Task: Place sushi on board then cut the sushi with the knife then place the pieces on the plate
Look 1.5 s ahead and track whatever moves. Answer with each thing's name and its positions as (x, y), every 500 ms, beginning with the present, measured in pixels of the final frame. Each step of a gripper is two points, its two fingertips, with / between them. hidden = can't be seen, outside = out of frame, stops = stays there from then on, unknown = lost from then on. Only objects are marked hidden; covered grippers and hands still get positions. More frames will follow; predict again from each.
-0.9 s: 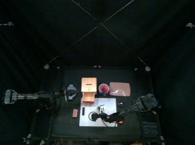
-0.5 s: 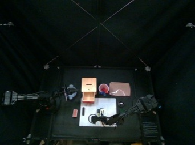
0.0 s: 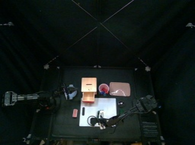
left gripper: (78, 88)/(78, 89) (78, 87)/(78, 88) (78, 86)/(78, 87) (77, 84)/(77, 85)
right gripper: (99, 111)/(97, 122) (103, 108)/(102, 117) (110, 95)/(108, 101) (103, 90)/(102, 98)

